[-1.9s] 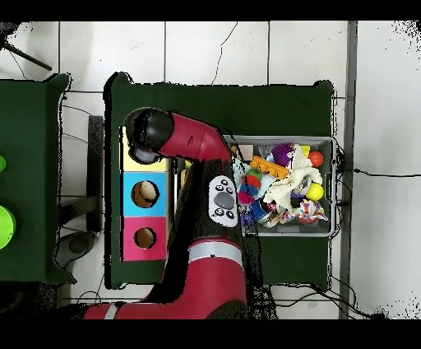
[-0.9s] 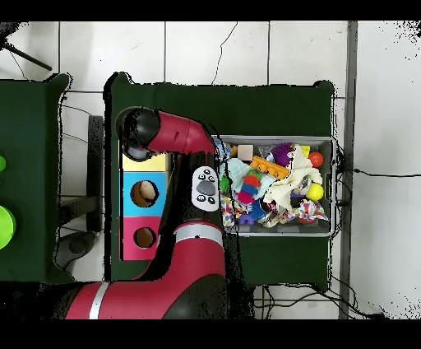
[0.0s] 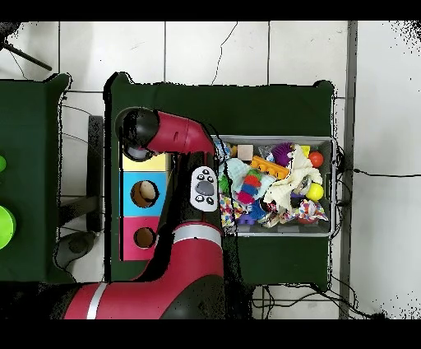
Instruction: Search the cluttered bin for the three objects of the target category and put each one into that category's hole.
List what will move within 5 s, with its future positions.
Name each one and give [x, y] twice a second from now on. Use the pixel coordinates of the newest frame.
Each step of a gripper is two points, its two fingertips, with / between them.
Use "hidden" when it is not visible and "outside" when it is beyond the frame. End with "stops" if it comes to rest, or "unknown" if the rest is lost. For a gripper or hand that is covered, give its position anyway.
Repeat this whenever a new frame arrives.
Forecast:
gripper: [145, 146]/[145, 146] [144, 147]/[144, 147] [141, 147]/[141, 147] [142, 148]/[142, 148] [143, 148]/[143, 148] [146, 147]/[146, 147] [167, 138]/[167, 138] [184, 135]/[184, 135] [182, 146]/[182, 146] [185, 165]/[185, 165] [216, 191]/[216, 191]

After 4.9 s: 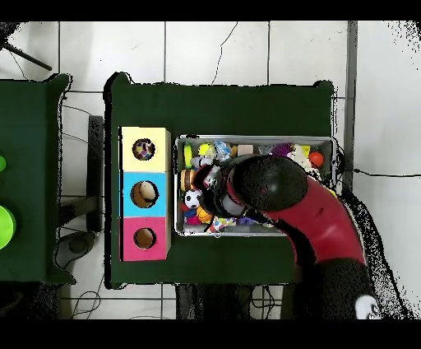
gripper: [212, 188]/[212, 188] [225, 209]/[225, 209] [216, 215]/[232, 223] [216, 219]/[232, 226] [217, 228]/[233, 234] [221, 225]/[236, 230] [220, 226]/[234, 230] [220, 222]/[234, 226] [219, 216]/[232, 219] [213, 213]/[225, 216] [203, 213]/[215, 216]

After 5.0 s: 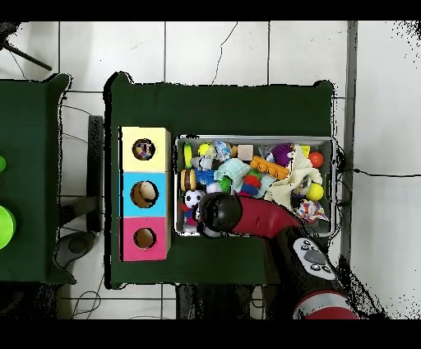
gripper: [203, 213]/[215, 216] [205, 211]/[218, 213] [212, 207]/[225, 210] [221, 208]/[221, 208] [222, 209]/[222, 209] [221, 210]/[221, 210] [219, 214]/[219, 214] [218, 215]/[218, 215] [210, 214]/[222, 216] [209, 214]/[221, 216] [206, 220]/[218, 222]

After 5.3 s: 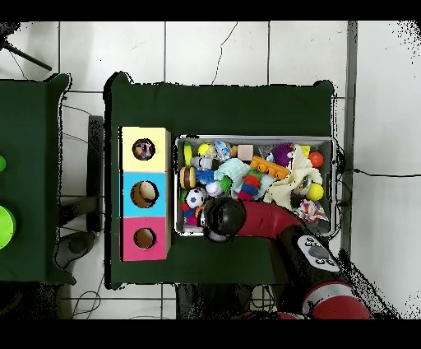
gripper: [210, 220]/[215, 221] [213, 220]/[213, 220] [215, 219]/[215, 219] [211, 216]/[211, 216] [203, 206]/[203, 206] [203, 194]/[203, 194] [209, 197]/[214, 199] [206, 196]/[217, 201] [205, 197]/[216, 201] [198, 209]/[210, 213] [199, 228]/[211, 230]

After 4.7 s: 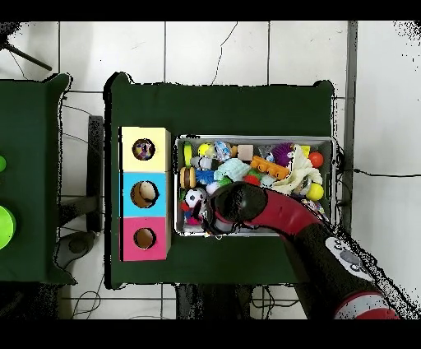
gripper: [197, 216]/[209, 220] [202, 238]/[214, 239] [204, 262]/[216, 262] [196, 266]/[208, 265] [190, 268]/[202, 267] [197, 261]/[208, 260] [203, 258]/[214, 258] [202, 259]/[213, 259] [203, 254]/[215, 254] [207, 239]/[219, 240] [206, 235]/[218, 237]

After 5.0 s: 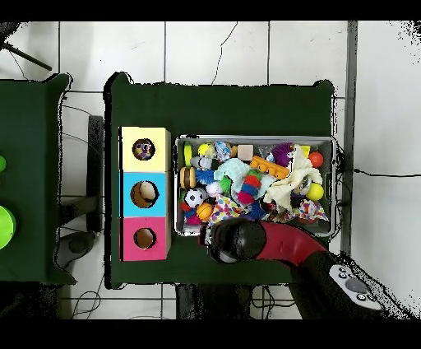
gripper: [205, 235]/[218, 237] [193, 238]/[205, 238] [189, 240]/[201, 240] [194, 236]/[206, 237] [207, 225]/[219, 227] [208, 214]/[221, 217] [198, 208]/[210, 210] [202, 212]/[207, 213] [206, 214]/[206, 214] stops

